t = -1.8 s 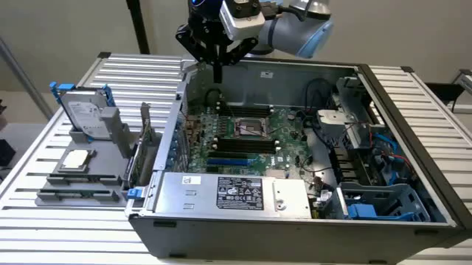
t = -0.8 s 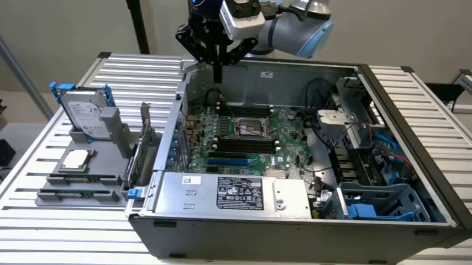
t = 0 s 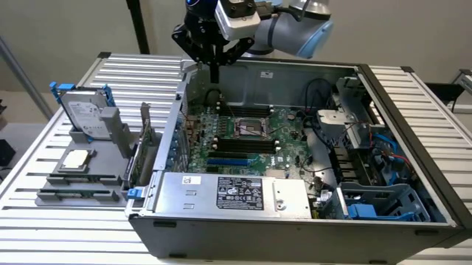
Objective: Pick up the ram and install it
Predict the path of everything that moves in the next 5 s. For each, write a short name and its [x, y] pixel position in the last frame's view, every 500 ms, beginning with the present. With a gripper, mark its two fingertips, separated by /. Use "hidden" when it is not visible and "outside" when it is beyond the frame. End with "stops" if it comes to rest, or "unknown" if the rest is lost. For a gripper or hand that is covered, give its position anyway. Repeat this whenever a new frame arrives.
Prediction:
gripper: [213, 80]/[213, 80] [200, 81]/[200, 81] [187, 82]/[187, 82] [174, 84]/[174, 84] [160, 85]/[160, 85] [147, 86]/[146, 86] [132, 87]/[132, 87] [118, 88]/[118, 88] [103, 89]/[103, 89] [88, 89]/[88, 89] [74, 90]/[73, 90]

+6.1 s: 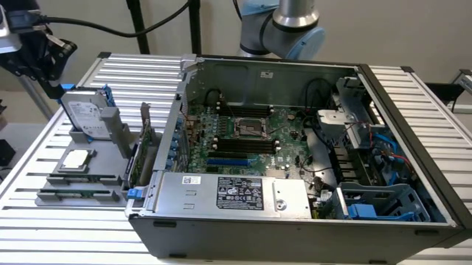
gripper: [58, 95]/[58, 95] [55, 99]/[54, 99] [50, 104]/[50, 104] [47, 110]/[47, 109] [48, 115]/[47, 115] stops

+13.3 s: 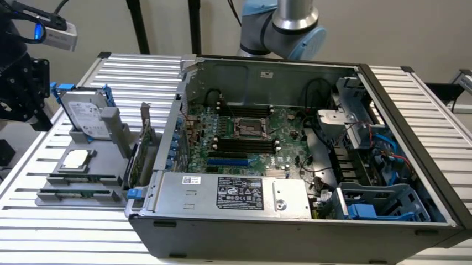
gripper: [45, 128]/[45, 128] [43, 129]/[43, 129] [46, 125]/[41, 132] [49, 123]/[38, 137] [50, 128]/[39, 143] [51, 134]/[40, 149] [54, 138]/[43, 153] [56, 142]/[46, 157] [59, 145]/[49, 160] [61, 149]/[51, 164] [63, 152]/[54, 167]

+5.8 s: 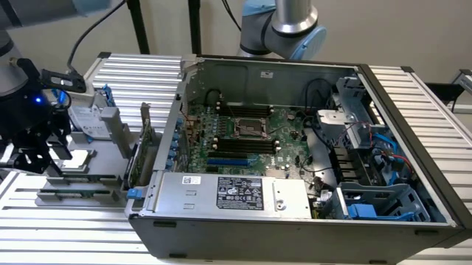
gripper: [66, 159]/[57, 174] [67, 163]/[58, 178] [69, 166]/[60, 181] [71, 169]/[63, 184] [74, 172]/[65, 187] [76, 175]/[68, 189] [78, 178]/[70, 192] [79, 180]/[71, 195] [81, 183]/[74, 198] [83, 185]/[76, 200] [84, 186]/[77, 201]

